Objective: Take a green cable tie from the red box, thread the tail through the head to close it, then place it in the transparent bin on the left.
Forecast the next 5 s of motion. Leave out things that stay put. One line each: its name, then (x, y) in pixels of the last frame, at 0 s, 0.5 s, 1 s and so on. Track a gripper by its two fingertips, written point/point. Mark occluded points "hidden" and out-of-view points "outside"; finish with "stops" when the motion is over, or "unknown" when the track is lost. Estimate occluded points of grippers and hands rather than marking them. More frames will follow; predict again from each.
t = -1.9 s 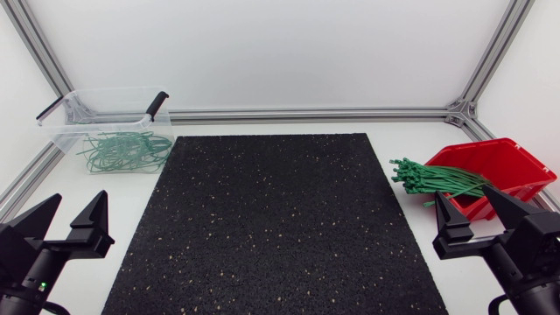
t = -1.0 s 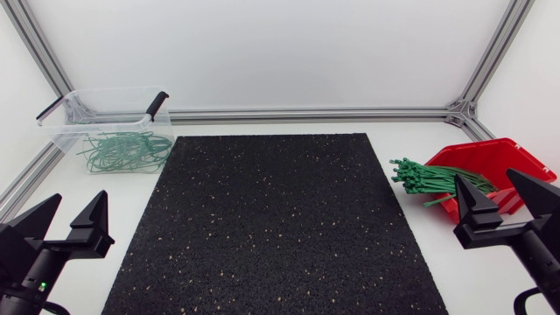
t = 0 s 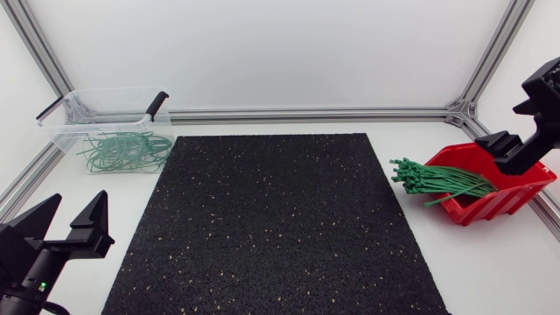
green cable tie: (458, 193) (458, 193) (458, 193) (458, 193) hidden hidden hidden hidden (477, 178) (439, 189) (391, 203)
robot's left gripper: (63, 196)/(111, 193) (63, 196)/(111, 193) (63, 196)/(111, 193) (63, 196)/(111, 193) (63, 196)/(112, 193) (63, 196)/(112, 193) (63, 196)/(112, 193) (63, 196)/(112, 193) (63, 196)/(112, 193) (70, 195)/(117, 195) (72, 163)/(115, 165)
robot's right gripper: (470, 143)/(514, 109) (482, 200)/(482, 155) (471, 220)/(455, 181) (451, 221)/(440, 192) (443, 216)/(437, 196) (440, 207)/(438, 199) (444, 202)/(443, 199) (455, 191)/(454, 189) (456, 174)/(456, 173) (439, 165)/(438, 164) (379, 193)/(378, 191)

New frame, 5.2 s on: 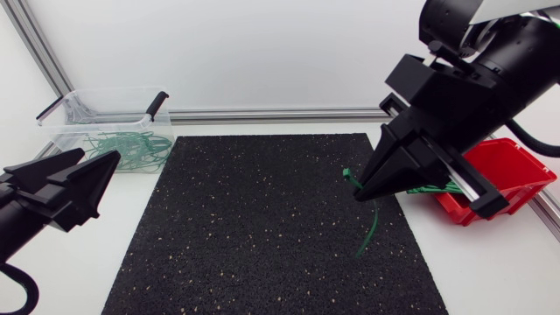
green cable tie: (372, 208) (343, 234) (326, 241) (318, 249) (314, 253) (318, 255) (318, 263) (317, 271) (316, 274) (315, 276) (310, 268)
robot's left gripper: (87, 152)/(124, 155) (166, 151)/(195, 168) (232, 176)/(255, 216) (251, 186)/(267, 241) (258, 199)/(263, 258) (277, 209)/(276, 279) (287, 223)/(278, 299) (289, 232)/(279, 297) (295, 253)/(289, 287) (292, 260)/(289, 276) (289, 266)/(289, 267)
robot's right gripper: (354, 202)/(353, 201) (319, 233)/(318, 232) (294, 231)/(294, 230) (283, 240)/(282, 240) (282, 254)/(281, 253) (285, 261)/(284, 260) (282, 274)/(281, 273) (284, 283)/(282, 282) (283, 286)/(282, 285) (285, 289)/(284, 288) (287, 289)/(285, 288)

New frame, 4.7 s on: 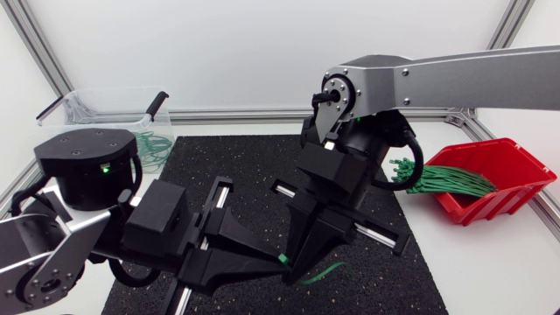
green cable tie: (315, 277) (306, 262) (297, 246) (288, 237) (280, 249) (277, 251) (283, 248) (286, 252) (285, 253) (283, 247) (282, 240)
robot's left gripper: (290, 267)/(289, 272) (289, 264)/(289, 265) (274, 201)/(274, 202) (264, 164)/(264, 164) (273, 185)/(273, 185) (272, 187)/(272, 187) (279, 186)/(279, 186) (281, 189)/(281, 189) (281, 189)/(281, 190) (279, 175)/(283, 193) (283, 169)/(289, 191)
robot's right gripper: (286, 290)/(285, 289) (290, 293)/(284, 288) (326, 274)/(282, 232) (322, 232)/(293, 193) (310, 217)/(298, 180) (292, 221)/(285, 196) (281, 213)/(277, 201) (276, 212)/(275, 209) (276, 213)/(276, 213) (277, 210)/(277, 210) (280, 192)/(280, 192)

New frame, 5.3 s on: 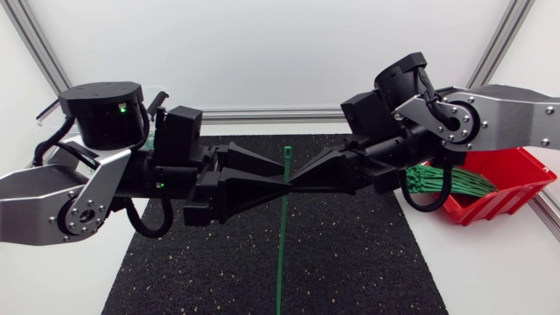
robot's left gripper: (286, 173)/(292, 194) (283, 168)/(289, 185) (285, 165)/(290, 177) (286, 167)/(288, 172) (287, 168)/(289, 170) (289, 171)/(290, 173) (291, 174)/(292, 176) (291, 174)/(292, 176) (289, 174)/(290, 175) (291, 178)/(291, 180) (292, 179)/(292, 180)

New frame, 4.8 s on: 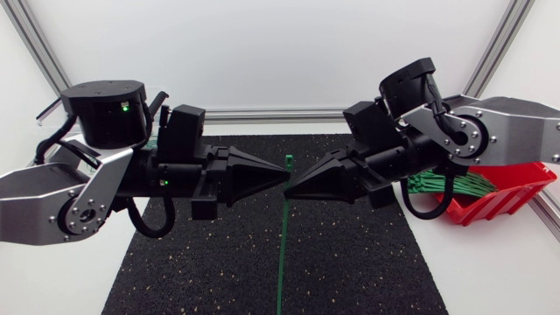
green cable tie: (283, 245) (282, 246) (268, 236) (257, 228) (256, 224) (251, 221) (245, 217) (239, 214) (243, 211) (248, 204) (246, 202)
robot's left gripper: (291, 179)/(291, 180) (290, 181)/(290, 181) (268, 159)/(268, 159) (262, 151)/(262, 151) (263, 147)/(263, 147) (271, 146)/(271, 146) (260, 126)/(260, 126) (251, 127)/(251, 127) (258, 128)/(258, 128) (263, 122)/(263, 122) (262, 122)/(262, 122)
robot's right gripper: (282, 195)/(282, 195) (280, 198)/(280, 198) (288, 202)/(288, 180) (315, 219)/(323, 191) (337, 252)/(336, 217) (331, 215)/(338, 167) (316, 203)/(313, 153) (295, 213)/(283, 182) (274, 232)/(256, 210) (251, 258)/(229, 243) (244, 263)/(230, 255)

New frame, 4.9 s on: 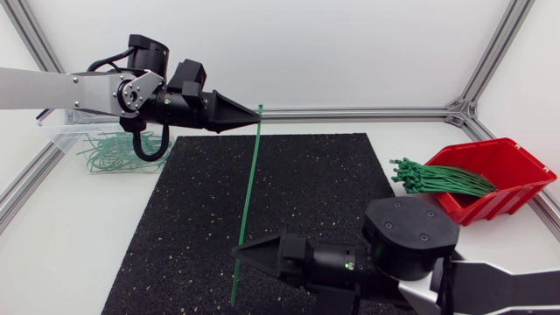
green cable tie: (246, 202) (246, 203) (247, 203) (247, 203) (252, 199) (257, 201) (260, 217) (261, 231) (265, 241) (280, 240) (294, 239)
robot's left gripper: (262, 122)/(262, 122) (262, 122)/(262, 122) (262, 122)/(262, 122) (262, 122)/(262, 122) (258, 121)/(258, 121) (255, 136)/(255, 136) (257, 151)/(257, 151) (261, 158)/(261, 158) (269, 166)/(269, 166) (260, 151)/(260, 151) (268, 146)/(268, 146)
robot's right gripper: (245, 260)/(230, 251) (237, 266)/(228, 262) (234, 269)/(230, 266) (233, 268)/(231, 267) (234, 269)/(234, 269) (233, 251)/(233, 251) (226, 291)/(226, 291) (226, 279)/(226, 279) (231, 238)/(231, 238) (244, 195)/(244, 195) (256, 188)/(256, 188)

